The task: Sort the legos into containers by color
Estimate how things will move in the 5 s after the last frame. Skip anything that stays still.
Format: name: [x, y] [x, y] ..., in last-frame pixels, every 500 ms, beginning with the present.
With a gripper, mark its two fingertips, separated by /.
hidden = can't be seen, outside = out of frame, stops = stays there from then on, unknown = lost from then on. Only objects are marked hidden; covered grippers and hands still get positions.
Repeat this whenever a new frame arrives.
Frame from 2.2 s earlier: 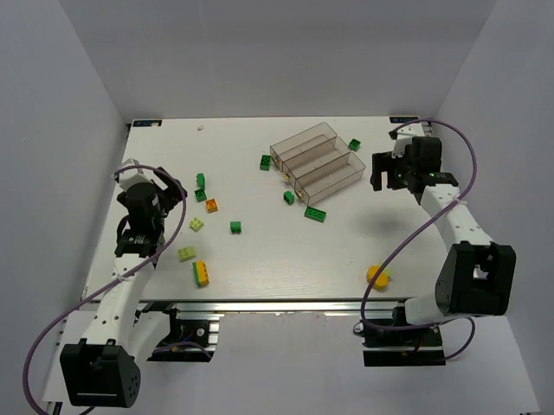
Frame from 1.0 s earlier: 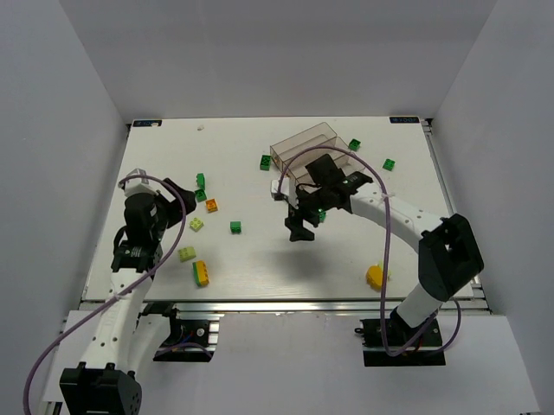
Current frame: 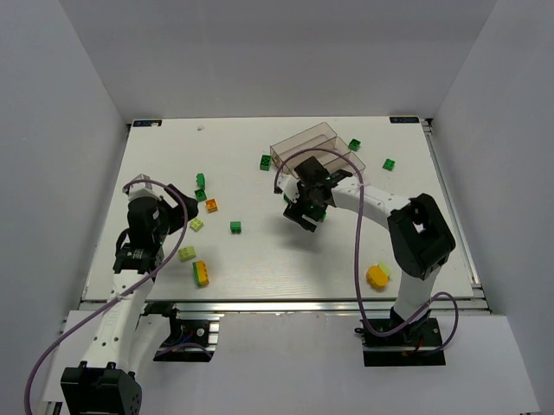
long green lego brick: [315, 214] [315, 214] [315, 214] [312, 220] [297, 216] [292, 192] [292, 163] [292, 144] [292, 155] stops
robot's left gripper: [172, 215]/[194, 201] [174, 213]/[196, 200] [174, 213]/[196, 199] [177, 213]/[198, 199] [179, 212]/[199, 198] [180, 211]/[201, 198] [180, 212]/[201, 199] [181, 213]/[201, 200] [182, 214]/[202, 200] [185, 200]/[196, 193] [179, 185]/[195, 179]
robot's right gripper: [306, 228]/[315, 207] [314, 226]/[324, 207] [314, 227]/[322, 211] [314, 225]/[317, 217] [301, 229]/[301, 221] [283, 164]/[287, 155] [287, 150]/[293, 144] [290, 145]/[297, 140] [287, 145]/[298, 138] [287, 148]/[296, 136] [289, 171]/[291, 163]

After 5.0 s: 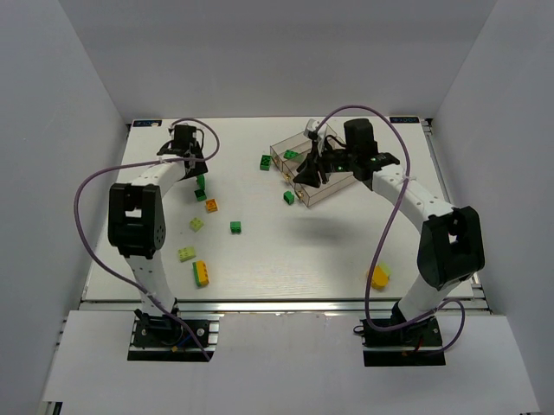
narrow green lego brick: [201, 181] [202, 182] [204, 177] [244, 149] [278, 139] [289, 141] [292, 147] [296, 154] stops
robot's left gripper: [185, 176]/[200, 172] [192, 180]/[205, 177] [197, 178]/[203, 176] [239, 150]/[244, 147] [282, 137]/[286, 133] [285, 142]/[289, 139] [283, 146]/[291, 140] [283, 139]/[283, 139] [238, 151]/[256, 143] [220, 180]/[239, 171] [217, 183]/[236, 174]
robot's right gripper: [293, 179]/[297, 170] [294, 180]/[297, 170] [295, 179]/[299, 170] [316, 164]/[316, 164] [322, 166]/[322, 166] [325, 164]/[326, 163] [324, 165]/[327, 162] [330, 162]/[336, 157] [352, 157]/[374, 156] [383, 161]/[401, 166] [384, 160]/[401, 165]

